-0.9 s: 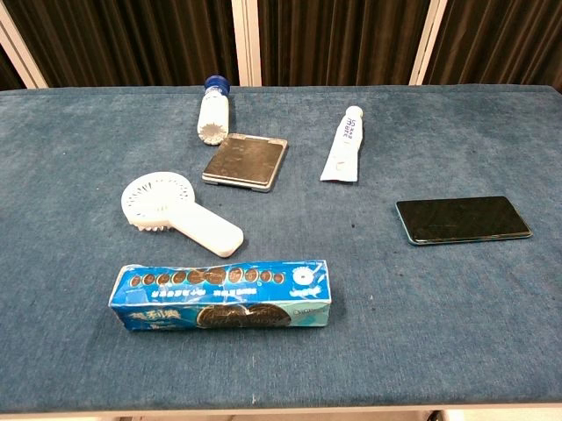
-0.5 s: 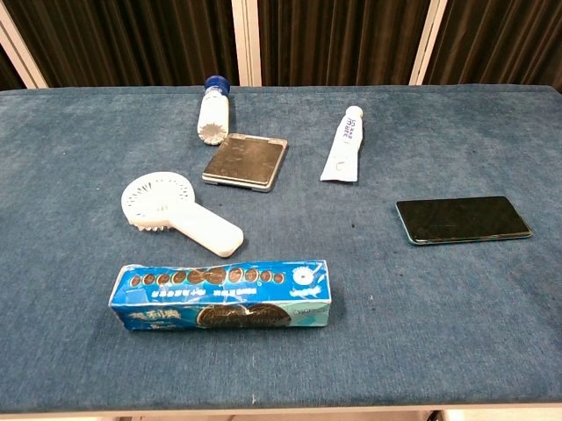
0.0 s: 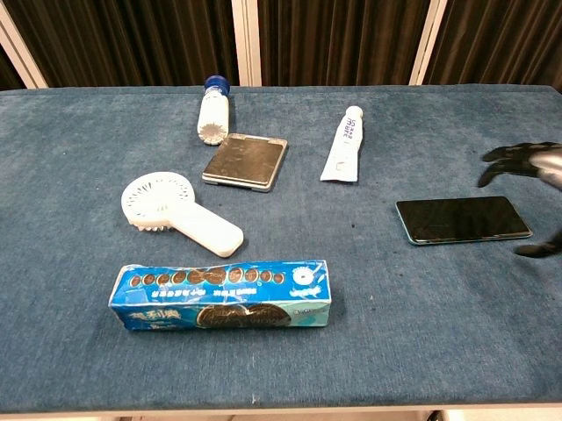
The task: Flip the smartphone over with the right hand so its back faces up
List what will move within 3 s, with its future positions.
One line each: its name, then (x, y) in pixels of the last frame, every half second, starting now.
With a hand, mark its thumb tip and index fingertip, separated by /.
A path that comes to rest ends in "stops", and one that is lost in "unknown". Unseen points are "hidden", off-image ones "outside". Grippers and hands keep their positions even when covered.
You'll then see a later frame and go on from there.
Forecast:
teal smartphone with black screen: (463, 220) (463, 220) (462, 218) (462, 206) (458, 180) (445, 183) (445, 183)
black and silver robot hand: (515, 251)/(479, 185) (486, 250)/(458, 196) (471, 241)/(451, 198) (470, 211)/(449, 203) (468, 182)/(449, 160) (470, 154)/(449, 144) outside

